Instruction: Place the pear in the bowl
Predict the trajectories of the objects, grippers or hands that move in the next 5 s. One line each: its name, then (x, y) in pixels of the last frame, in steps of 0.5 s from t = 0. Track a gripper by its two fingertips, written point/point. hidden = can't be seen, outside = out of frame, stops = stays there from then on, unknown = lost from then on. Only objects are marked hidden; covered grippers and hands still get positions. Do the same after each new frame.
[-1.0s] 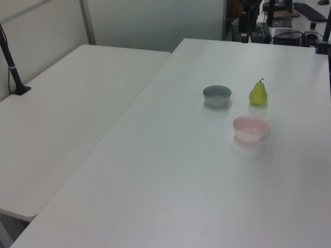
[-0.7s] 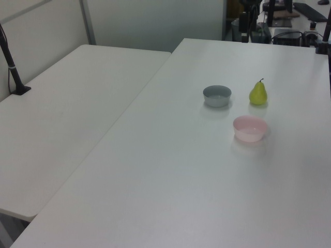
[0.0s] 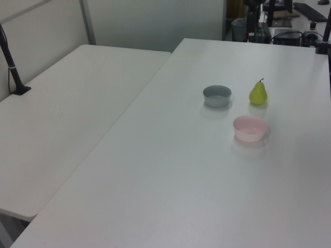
green pear: (258, 94) (258, 94) (258, 94) (258, 94) (258, 94) (258, 85) (263, 60) (260, 63) (257, 93) (251, 116) (248, 123)
gripper: (256, 32)/(252, 42) (262, 52)/(263, 62) (262, 75)/(263, 86) (258, 86)/(260, 97) (258, 89)/(260, 97) (259, 81)/(260, 90) (267, 50)/(268, 57) (258, 57)/(260, 65) (257, 88)/(259, 98) (251, 111)/(252, 122) (248, 116)/(249, 127)

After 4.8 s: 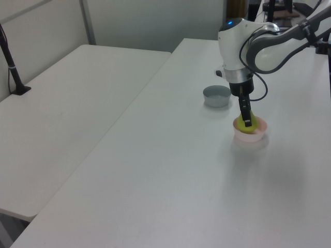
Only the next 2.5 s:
gripper: (247, 115)/(249, 126) (248, 117)/(249, 128) (248, 115)/(249, 128) (245, 97)/(246, 111) (249, 48)/(246, 59) (252, 27)/(246, 37)

